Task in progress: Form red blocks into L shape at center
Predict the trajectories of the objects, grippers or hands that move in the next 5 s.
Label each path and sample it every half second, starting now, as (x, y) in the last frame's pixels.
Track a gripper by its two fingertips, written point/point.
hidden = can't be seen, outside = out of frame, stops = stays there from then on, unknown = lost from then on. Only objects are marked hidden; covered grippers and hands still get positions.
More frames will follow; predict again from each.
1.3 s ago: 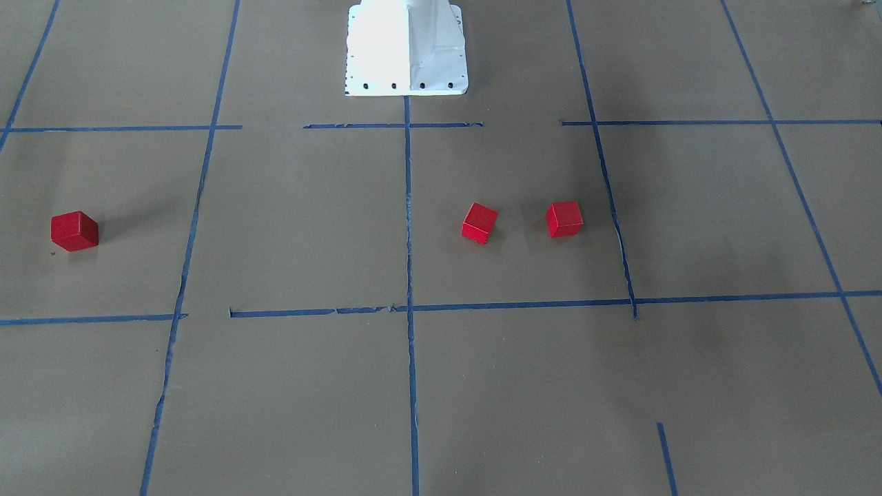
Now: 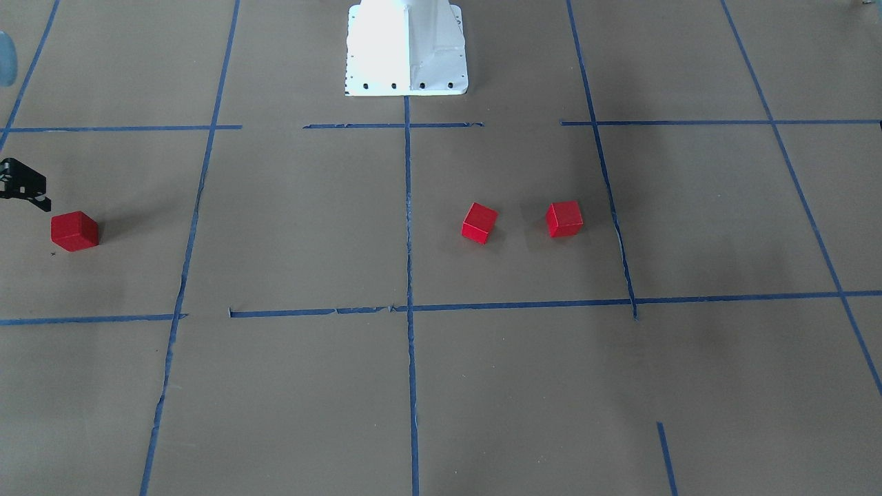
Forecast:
red cube block: (74, 231) (74, 231) (74, 231) (106, 229) (205, 220) (305, 211) (380, 205) (399, 205) (412, 206) stops
robot's right gripper: (49, 209)/outside (83, 220)/(28, 232) (101, 227)/(50, 239) (99, 232)/(63, 241) (143, 232)/(112, 239) (303, 223)/(273, 224) (411, 212)/(383, 210) (425, 210)/(398, 209) (429, 212)/(401, 211) (440, 210)/(393, 210) (402, 249)/(348, 250)

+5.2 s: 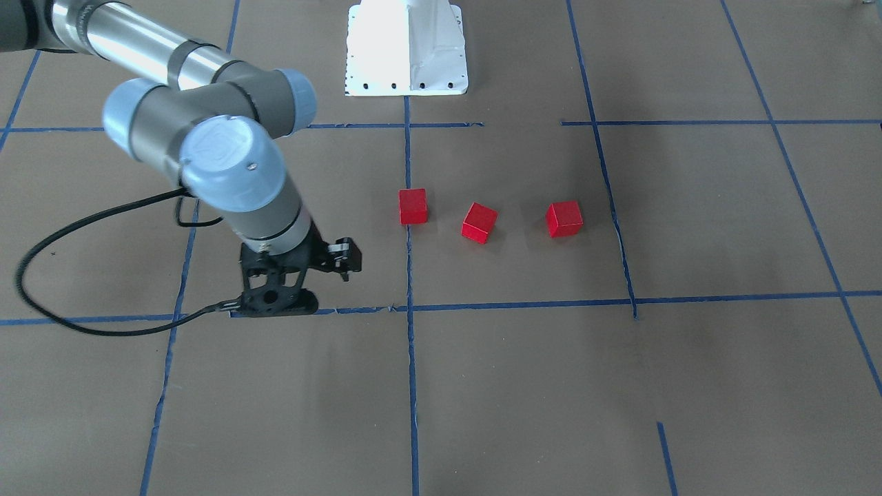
robot's left gripper: outside outside outside/(862, 162) (813, 184)/(759, 164) (642, 186)/(593, 165) (531, 199)/(484, 183) (512, 220)/(466, 205) (503, 227)/(459, 213) (493, 233)/(462, 224) (479, 237)/(453, 231) (440, 249)/(413, 250)
robot's right gripper: (346, 277)/(287, 281) (101, 318)/(32, 336) outside outside outside stops

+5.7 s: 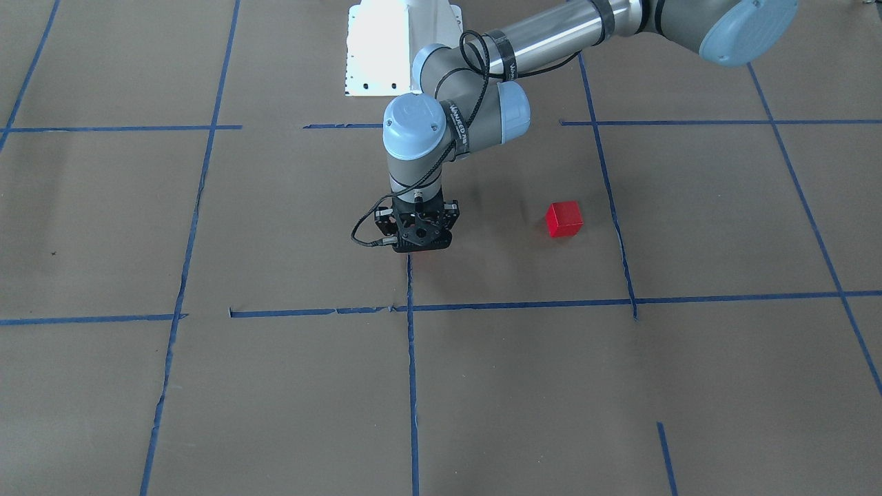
robot's left gripper: (432, 238)/(405, 241) (431, 237)/(404, 240) (432, 237)/(404, 239) (432, 237)/(404, 239) (432, 237)/(404, 239) (437, 234)/(397, 237) (454, 224)/(406, 223) (553, 206)/(501, 204) (582, 205)/(533, 208) (585, 212)/(539, 217) (583, 212)/(538, 218)

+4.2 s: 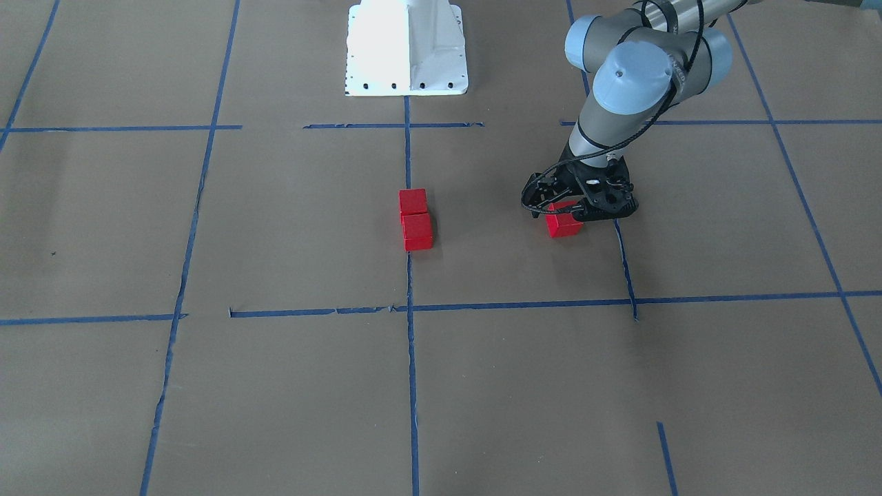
red cube block: (564, 219) (563, 220) (562, 220) (551, 219) (534, 217) (516, 216) (494, 219) (468, 226) (448, 231) stops
robot's left gripper: (583, 209)/(536, 214) (584, 211)/(538, 217) (582, 216)/(538, 222) (580, 223)/(540, 228) (567, 224)/(541, 228) (536, 217)/(517, 233) (493, 207)/(491, 232) (465, 223)/(471, 248) (449, 222)/(455, 246) stops

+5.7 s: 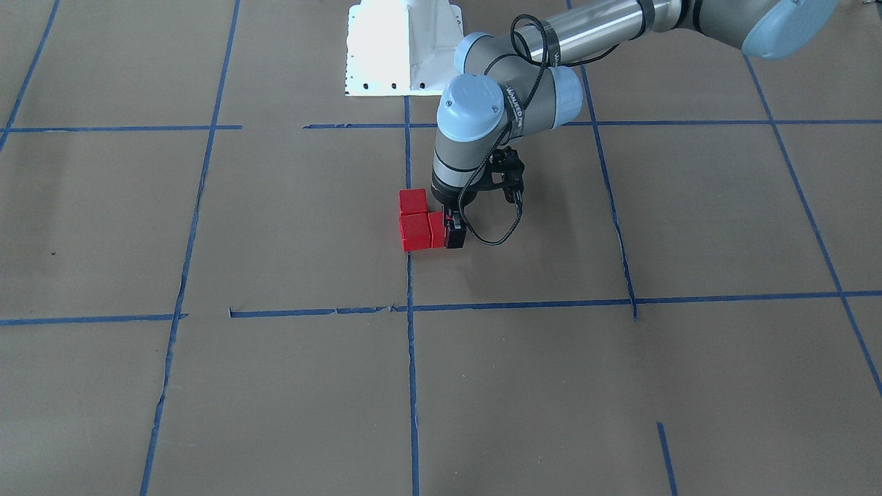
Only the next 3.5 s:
robot's left gripper: (446, 202)/(450, 244) (480, 172)/(466, 213) (589, 174)/(552, 198) (739, 194)/(685, 195) outside/(830, 159) outside outside outside

